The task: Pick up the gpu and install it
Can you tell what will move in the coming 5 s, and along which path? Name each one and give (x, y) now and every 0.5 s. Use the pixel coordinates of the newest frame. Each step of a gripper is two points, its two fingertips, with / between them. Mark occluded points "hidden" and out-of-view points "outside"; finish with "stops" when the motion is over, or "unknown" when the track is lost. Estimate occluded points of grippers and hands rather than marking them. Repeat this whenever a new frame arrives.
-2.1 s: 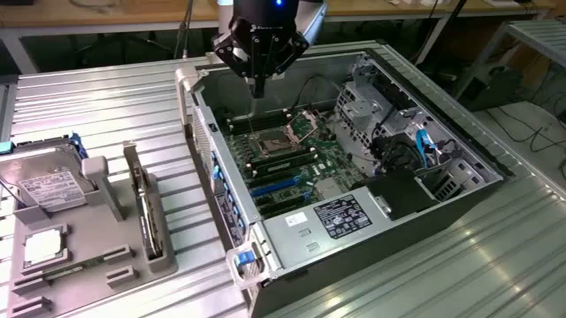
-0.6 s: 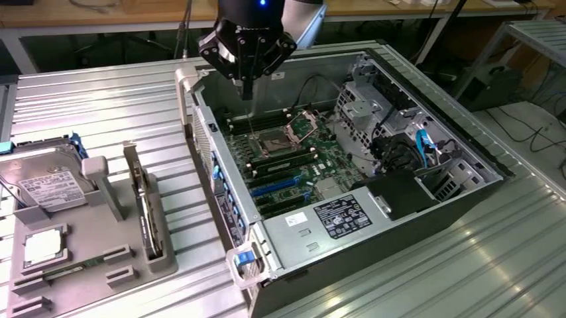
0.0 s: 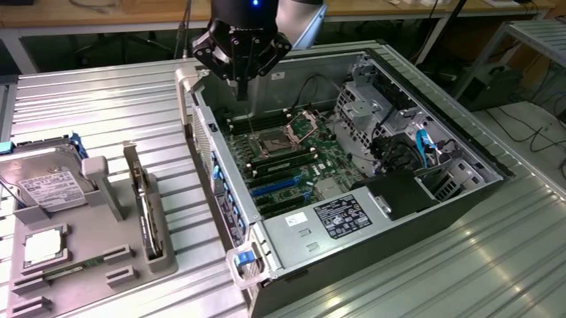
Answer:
gripper: (242, 97)/(241, 97) (238, 97)/(237, 97) (235, 98)/(234, 98) (231, 99)/(231, 99) (228, 100)/(228, 100) (224, 102)/(224, 102) (222, 102)/(222, 102) (219, 103)/(219, 103) stops

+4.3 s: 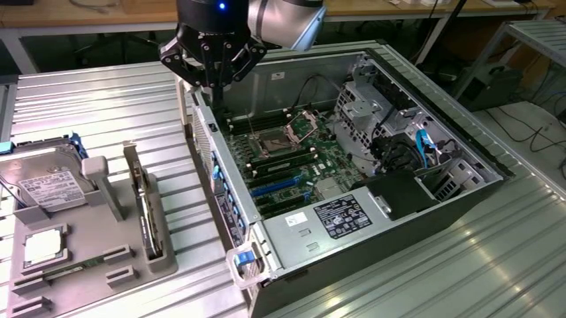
gripper: (217, 103)/(217, 103) (217, 103)/(217, 103) (216, 104)/(216, 104) (208, 105)/(208, 105) (199, 108)/(199, 108) (192, 110)/(192, 110) (185, 114)/(184, 114) (180, 118)/(180, 118) (175, 121)/(175, 121) (174, 124)/(173, 125) (173, 129)/(172, 129)

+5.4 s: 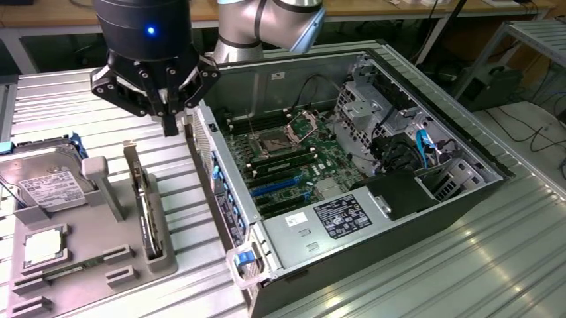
gripper: (172, 132)/(171, 132) (168, 134)/(167, 134) (162, 137)/(161, 137) (155, 139)/(155, 139) (148, 143)/(147, 143) (140, 146)/(139, 146) (133, 149)/(133, 150) (131, 154)/(131, 154) (128, 156)/(127, 156) (125, 157)/(124, 157) (123, 156)/(122, 156)

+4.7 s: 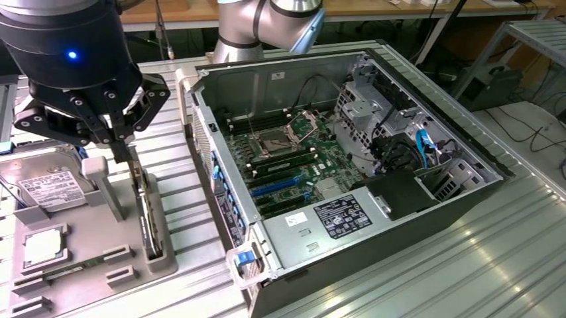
gripper: (124, 157)/(123, 157) (123, 156)/(122, 156) (123, 156)/(122, 156) (123, 156)/(122, 156) (124, 156)/(120, 157) (136, 152)/(108, 160) (145, 147)/(95, 162) (147, 149)/(95, 163) (149, 153)/(97, 167) (150, 156)/(99, 170) (151, 160)/(102, 174)

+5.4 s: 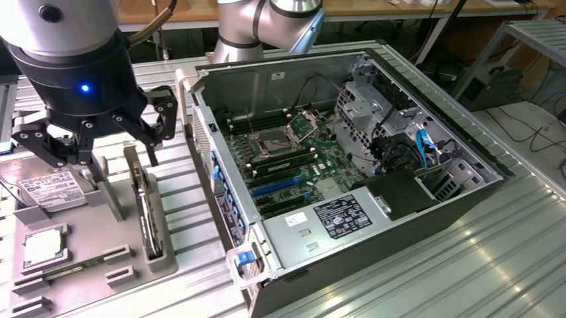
gripper: (152, 164)/(103, 178) (153, 167)/(105, 181) (154, 168)/(106, 182) (154, 169)/(108, 183) (155, 173)/(109, 186) (156, 177)/(111, 190) (157, 180)/(113, 193) (158, 183)/(114, 196) (160, 187)/(116, 200) (161, 191)/(118, 204) (161, 192)/(119, 204)

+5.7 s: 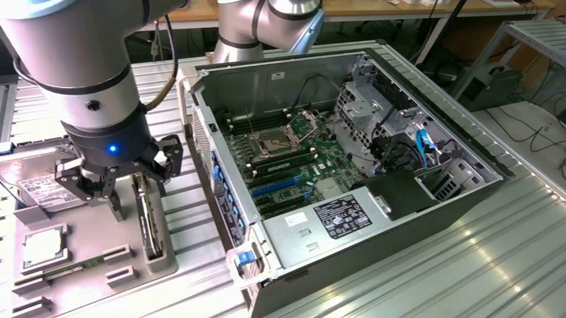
gripper: (161, 193)/(121, 205) (162, 197)/(123, 209) (163, 200)/(124, 212) (164, 203)/(125, 215) (164, 205)/(126, 216) (165, 207)/(127, 218) (165, 209)/(128, 219) stops

